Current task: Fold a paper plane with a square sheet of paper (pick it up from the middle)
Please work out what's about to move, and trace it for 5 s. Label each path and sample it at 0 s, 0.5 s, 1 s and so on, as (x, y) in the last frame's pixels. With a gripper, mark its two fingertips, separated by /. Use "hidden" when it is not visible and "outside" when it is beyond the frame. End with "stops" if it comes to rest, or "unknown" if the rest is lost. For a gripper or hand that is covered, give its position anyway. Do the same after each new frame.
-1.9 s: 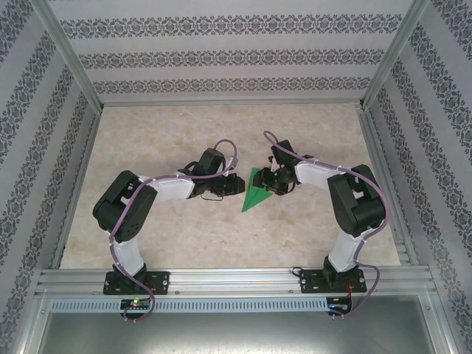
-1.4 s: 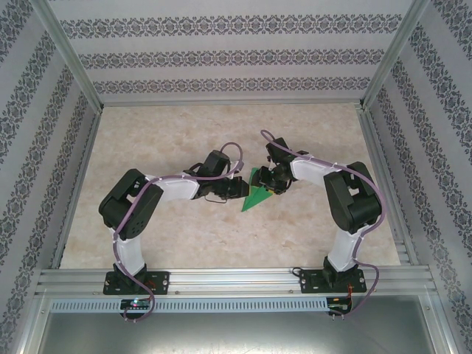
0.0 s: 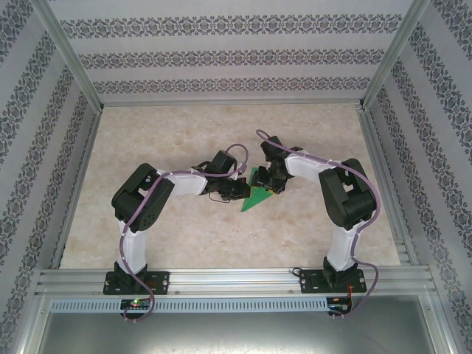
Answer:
robot's right gripper: (257, 188)/(269, 192) (257, 189)/(269, 192) (256, 188)/(268, 192) (258, 180)/(265, 182) (255, 189)/(255, 189) (254, 190)/(254, 190) (262, 186)/(262, 186) (255, 183)/(255, 183) (262, 181)/(262, 181) (277, 160)/(277, 160) (261, 179)/(261, 179)

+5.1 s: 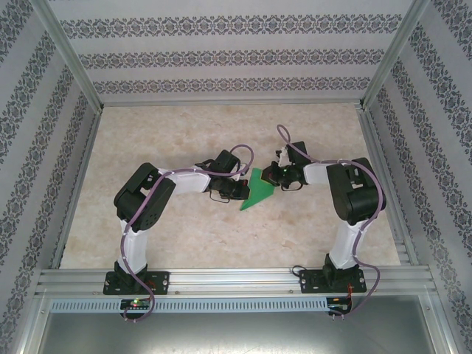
robot's left gripper: (246, 199)/(247, 199) (246, 199)/(247, 199) (247, 198)/(247, 198) (246, 198)/(247, 198) (245, 201)/(248, 201) (245, 205)/(247, 204) (244, 207)/(247, 206) (243, 210)/(243, 210) (236, 216)/(237, 216) (249, 201)/(249, 201) (250, 200)/(250, 200)
robot's right gripper: (262, 178)/(262, 178) (276, 162)/(276, 162) (261, 174)/(261, 174) (252, 187)/(252, 187) stops

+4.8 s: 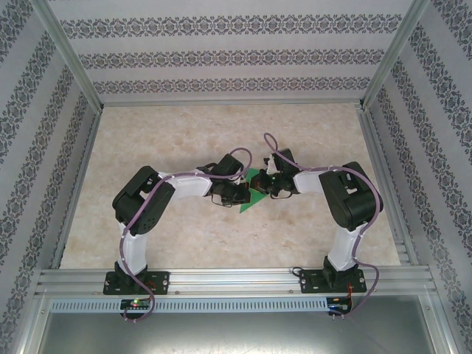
robot's left gripper: (249, 202)/(249, 202) (250, 197)/(250, 197) (246, 203)/(247, 203) (236, 216)/(236, 216) (239, 207)/(240, 207) (238, 201)/(239, 201) (237, 203)/(238, 203) (237, 204)/(238, 204) (237, 204)/(237, 204) (239, 194)/(248, 194) (213, 176)/(236, 172)
robot's right gripper: (251, 187)/(251, 187) (250, 187)/(250, 187) (250, 188)/(250, 188) (250, 188)/(250, 188) (245, 186)/(245, 186) (245, 186)/(245, 186) (247, 190)/(247, 190) (244, 196)/(244, 196) (266, 175)/(266, 175) (271, 167)/(276, 171) (257, 181)/(267, 188)

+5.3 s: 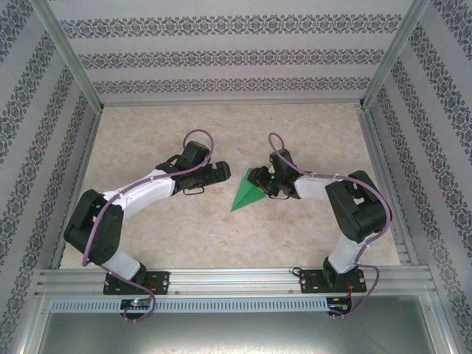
green folded paper: (250, 188) (249, 184) (235, 158) (229, 161) (230, 162) (197, 162) (189, 174) (194, 184) (194, 184) (198, 185) (215, 186)
robot's left gripper: (203, 179)/(226, 173) (198, 188)/(217, 176) (216, 183)/(228, 169) (223, 173)/(228, 165) (225, 170)/(226, 168) (197, 171)/(198, 170) (181, 181)/(187, 183) (191, 180)/(217, 180) (151, 194)/(174, 181) (147, 200)/(168, 184) (156, 197)/(175, 181)
robot's right gripper: (249, 179)/(256, 185) (245, 174)/(246, 174) (236, 150)/(237, 150) (230, 152)/(230, 153) (229, 155)/(230, 158) (247, 154)/(259, 163) (263, 165)/(280, 174) (255, 174)/(272, 180) (193, 190)/(203, 190) (189, 201)/(199, 200) (219, 203)/(228, 199)

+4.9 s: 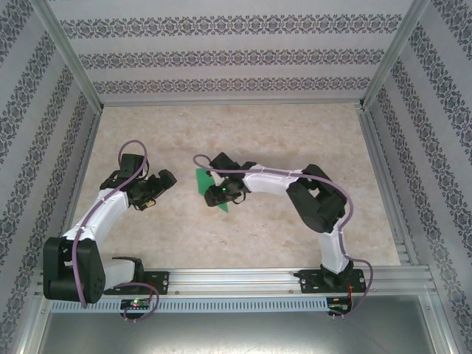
green folded paper: (214, 186) (217, 186) (221, 186) (224, 186) (224, 185) (224, 184) (224, 184) stops
robot's left gripper: (153, 198)/(172, 183) (166, 196)/(184, 181) (180, 195)/(196, 181) (196, 199)/(209, 187) (207, 197)/(215, 189) (210, 192)/(217, 186) (214, 191)/(218, 187) (218, 186)/(220, 185) stops
robot's right gripper: (210, 202)/(220, 199) (220, 191)/(231, 190) (220, 192)/(231, 193) (224, 191)/(234, 194) (225, 188)/(233, 192) (226, 187)/(233, 192) (226, 187)/(233, 192) (225, 188)/(233, 192) (225, 191)/(239, 185) (225, 202)/(236, 192) (227, 197)/(234, 191)

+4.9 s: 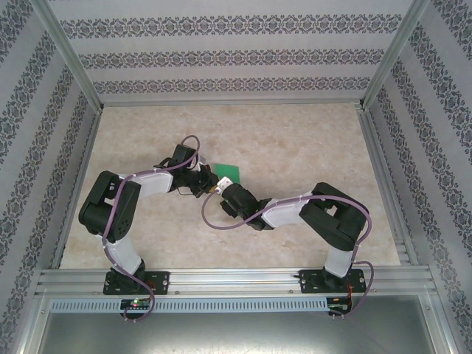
robot's left gripper: (221, 186)/(221, 185) (219, 186)/(221, 184) (200, 181)/(206, 174) (209, 191)/(214, 186) (217, 188)/(219, 185) (220, 187)/(222, 184) (221, 184)/(222, 183) (221, 186)/(222, 184) (220, 187)/(222, 185) (220, 186)/(221, 185) (215, 186)/(218, 184)
robot's right gripper: (227, 199)/(235, 191) (230, 195)/(231, 194) (230, 194)/(231, 193) (225, 196)/(228, 194) (226, 197)/(228, 196) (225, 196)/(227, 196) (223, 196)/(227, 195) (224, 196)/(229, 195) (223, 195)/(228, 194) (222, 198)/(226, 197) (223, 196)/(224, 196)

